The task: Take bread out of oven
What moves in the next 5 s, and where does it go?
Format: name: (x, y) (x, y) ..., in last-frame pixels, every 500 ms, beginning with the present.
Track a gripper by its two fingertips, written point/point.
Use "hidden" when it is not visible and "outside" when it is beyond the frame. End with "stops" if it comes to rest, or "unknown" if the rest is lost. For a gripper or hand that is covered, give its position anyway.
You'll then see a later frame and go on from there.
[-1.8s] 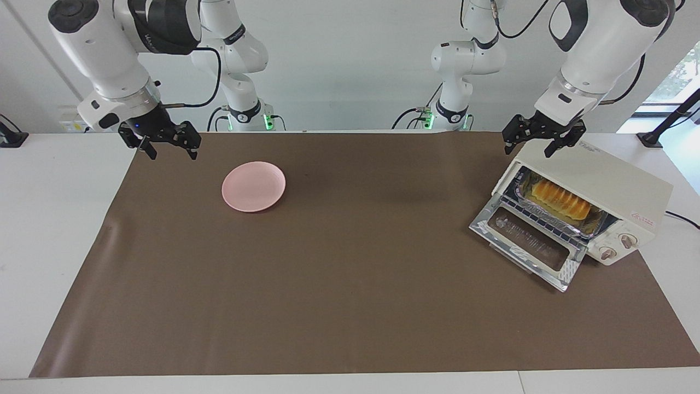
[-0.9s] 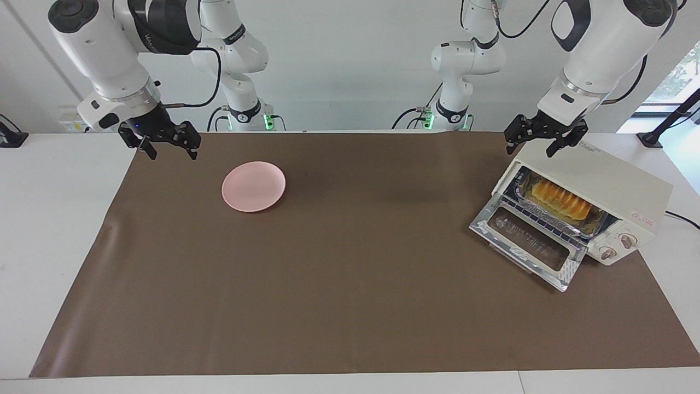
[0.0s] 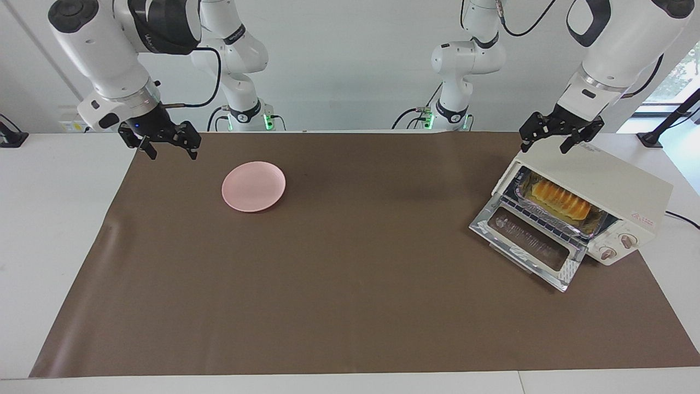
foil tray: (560, 204) (560, 204) (560, 204) (560, 204) (560, 204) (560, 204) (559, 205) (554, 209) (505, 217) (455, 217) (427, 210)
yellow ridged bread: (560, 200) (560, 200) (560, 200) (560, 200) (560, 200) (560, 200) (559, 202) (554, 209) (508, 218) (459, 218) (429, 212)
robot's left gripper: (527, 149)/(564, 150) (532, 158)/(568, 152) (531, 206)/(558, 186) (545, 230)/(559, 202) (538, 238)/(552, 211) (537, 238)/(550, 213) (544, 229)/(547, 222) (539, 231)/(540, 230) (502, 239)/(502, 238) (418, 223)/(418, 223) (386, 210)/(386, 210)

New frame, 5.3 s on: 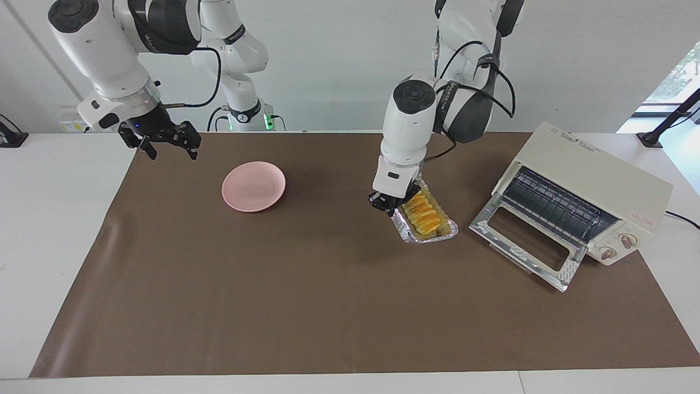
foil tray: (420, 209) (402, 215) (374, 220) (345, 219) stops
yellow ridged bread: (421, 211) (403, 218) (377, 222) (351, 221) stops
robot's left gripper: (390, 214)/(390, 214) (374, 214)/(374, 214) (341, 222)/(341, 222) (322, 220)/(322, 220) (316, 219)/(320, 219) (309, 222)/(331, 219) (358, 202)/(395, 198) (461, 178)/(501, 177) (504, 137)/(543, 136) (519, 123)/(558, 124) (516, 115)/(553, 117)
robot's right gripper: (155, 156)/(193, 157) (155, 156)/(193, 157) (155, 156)/(193, 157) (155, 156)/(193, 157) (155, 156)/(193, 157) (155, 156)/(193, 157) (155, 156)/(193, 157) (155, 156)/(193, 157) (155, 156)/(193, 157) (164, 157)/(202, 156) (226, 170)/(260, 168)

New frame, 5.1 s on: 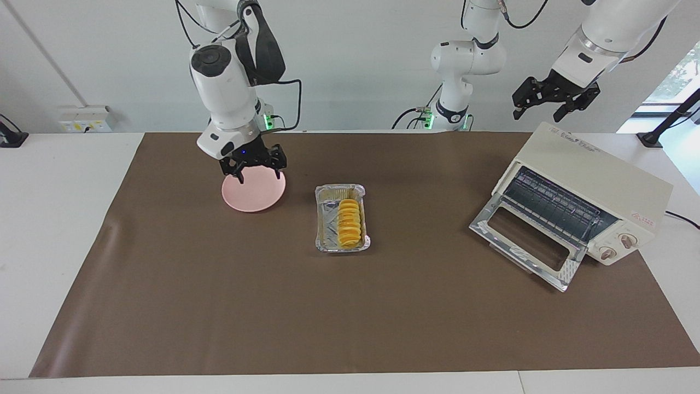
foil tray: (341, 218) (341, 218) (341, 218) (341, 218) (340, 219) (310, 226) (266, 231) (235, 235) (238, 239) stops
yellow ridged bread: (349, 222) (349, 222) (349, 222) (349, 222) (348, 222) (317, 231) (275, 236) (246, 240) stops
robot's left gripper: (518, 116)/(556, 118) (521, 123)/(559, 124) (511, 141)/(547, 142) (512, 143)/(547, 144) (515, 140)/(550, 141) (518, 133)/(554, 134) stops
robot's right gripper: (241, 180)/(275, 176) (278, 207)/(309, 204) (302, 214)/(331, 213) (308, 217)/(328, 218) (318, 221)/(318, 221) (279, 227)/(279, 227) (220, 232)/(221, 232) (210, 235)/(211, 235) (219, 238)/(220, 238) (216, 238)/(225, 238) (201, 228)/(232, 224)

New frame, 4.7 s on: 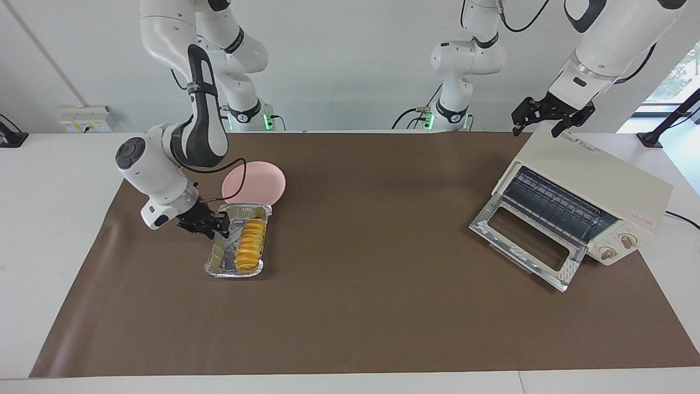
yellow ridged bread: (249, 244) (249, 244) (249, 244) (249, 244) (248, 243) (240, 230) (234, 204) (241, 179) (251, 180) (254, 187) (253, 188)
robot's right gripper: (208, 233)/(226, 232) (222, 227)/(252, 224) (230, 233)/(259, 231) (230, 233)/(258, 231) (242, 234)/(250, 233) (243, 230)/(245, 230) (230, 185)/(233, 185) (246, 161)/(249, 161) (252, 171)/(254, 171) (253, 179)/(255, 178) (244, 180)/(265, 179)

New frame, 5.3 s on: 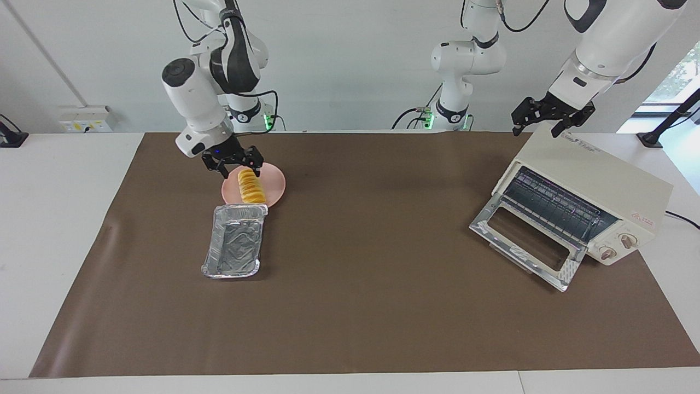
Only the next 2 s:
robot's right gripper: (219, 174)/(249, 173) (167, 159)/(203, 159) (134, 146)/(173, 148) stops

